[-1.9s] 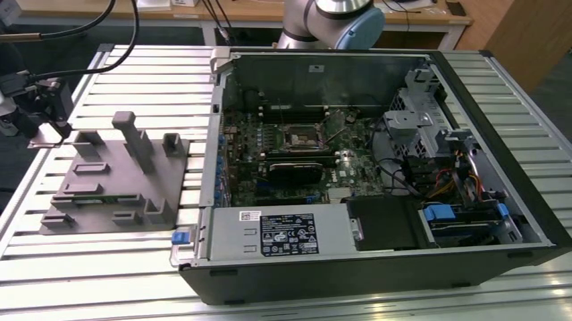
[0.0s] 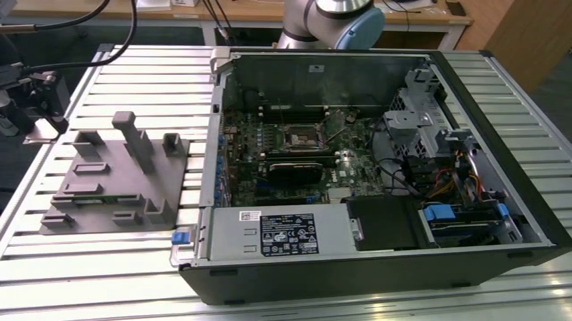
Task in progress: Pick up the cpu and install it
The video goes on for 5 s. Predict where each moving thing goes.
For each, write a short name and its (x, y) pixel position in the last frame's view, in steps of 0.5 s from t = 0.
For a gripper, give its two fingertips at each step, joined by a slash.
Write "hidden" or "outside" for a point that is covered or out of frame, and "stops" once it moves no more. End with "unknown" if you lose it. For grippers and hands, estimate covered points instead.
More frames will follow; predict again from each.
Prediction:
silver square CPU: (43, 131) (42, 130) (41, 128) (39, 127) (38, 125) (37, 124) (36, 122) (34, 121) (33, 120) (31, 119) (29, 116)
gripper: (73, 142)/(45, 142) (72, 141)/(44, 141) (71, 138)/(42, 139) (70, 138)/(42, 138) (69, 136)/(41, 137) (69, 135)/(40, 135) (68, 134)/(39, 134) (67, 133)/(38, 133) (66, 132)/(37, 132) (65, 130)/(36, 131) (63, 128)/(33, 128)

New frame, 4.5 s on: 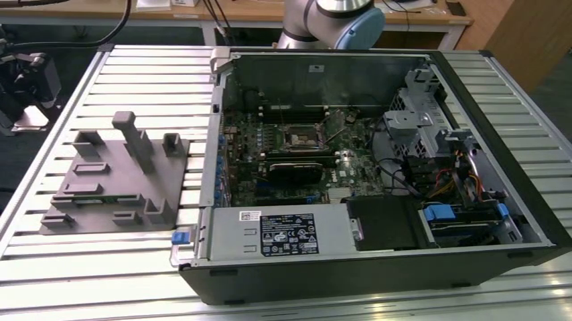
silver square CPU: (31, 119) (29, 116) (27, 113) (25, 111) (23, 109) (21, 107) (20, 105) (18, 103) (17, 101) (14, 98) (10, 93)
gripper: (65, 130)/(36, 131) (63, 128)/(33, 128) (61, 126)/(32, 126) (60, 124)/(30, 124) (59, 123)/(29, 123) (58, 121)/(27, 121) (56, 119)/(26, 119) (55, 118)/(24, 118) (53, 116)/(22, 116) (52, 113)/(20, 113) (48, 109)/(16, 109)

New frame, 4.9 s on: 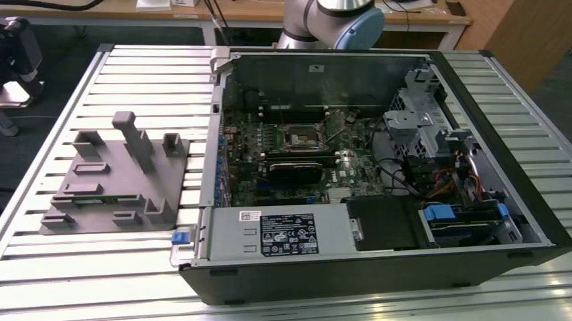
silver square CPU: (12, 95) (6, 88) (2, 80) (0, 74) (0, 69) (0, 66) (0, 64) (0, 64) (1, 64) (5, 64) (9, 64)
gripper: (49, 110)/(17, 110) (44, 103)/(12, 103) (40, 98)/(7, 98) (36, 92)/(2, 92) (32, 87)/outside (30, 84)/outside (33, 84)/outside (37, 84)/(2, 84) (40, 84)/(6, 84) (44, 84)/(10, 84) (48, 84)/(14, 84)

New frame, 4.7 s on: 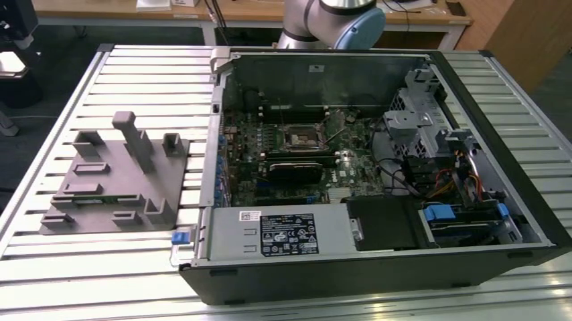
silver square CPU: (6, 64) (11, 64) (16, 64) (20, 64) (24, 64) (27, 64) (31, 64) (34, 64) (37, 64) (40, 64) (43, 64)
gripper: (46, 84)/(12, 84) (50, 84)/(16, 83) (55, 84)/(20, 83) (59, 83)/(24, 83) (62, 83)/(28, 83) (65, 83)/(31, 83) (68, 83)/(34, 83) (71, 83)/(37, 83) (73, 83)/(39, 83) (76, 83)/(42, 83) (79, 83)/(46, 83)

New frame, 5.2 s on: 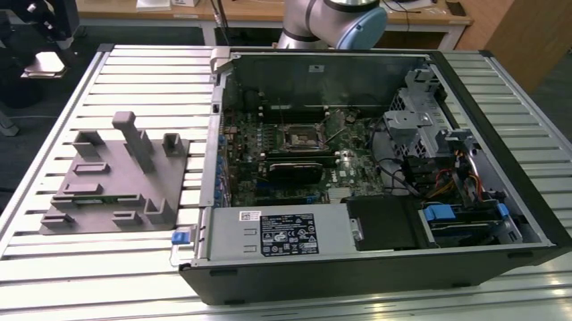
silver square CPU: (45, 64) (49, 64) (52, 64) (56, 64) (60, 64) (63, 64) (67, 64) (71, 63) (75, 63) (80, 63) (84, 63)
gripper: (81, 83)/(47, 83) (84, 83)/(51, 83) (87, 83)/(54, 82) (90, 83)/(57, 82) (93, 82)/(59, 82) (97, 82)/(63, 82) (101, 82)/(68, 82) (105, 82)/(71, 82) (108, 82)/(74, 82) (112, 82)/(78, 82) (116, 82)/(82, 82)

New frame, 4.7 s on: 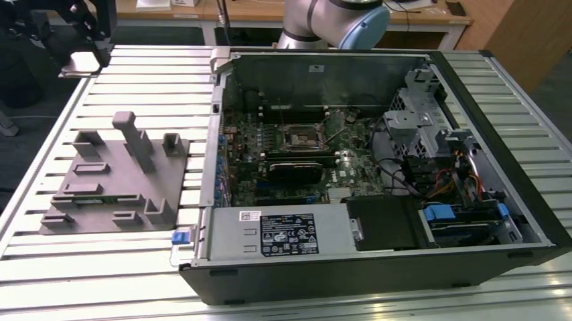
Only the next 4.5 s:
silver square CPU: (81, 63) (86, 63) (91, 63) (96, 63) (101, 63) (107, 62) (112, 62) (117, 62) (121, 62) (124, 62)
gripper: (113, 82)/(80, 82) (117, 82)/(84, 82) (122, 82)/(88, 81) (126, 81)/(93, 81) (130, 81)/(97, 81) (135, 81)/(102, 81) (140, 81)/(107, 81) (144, 81)/(111, 81) (148, 81)/(115, 81) (152, 81)/(119, 81)

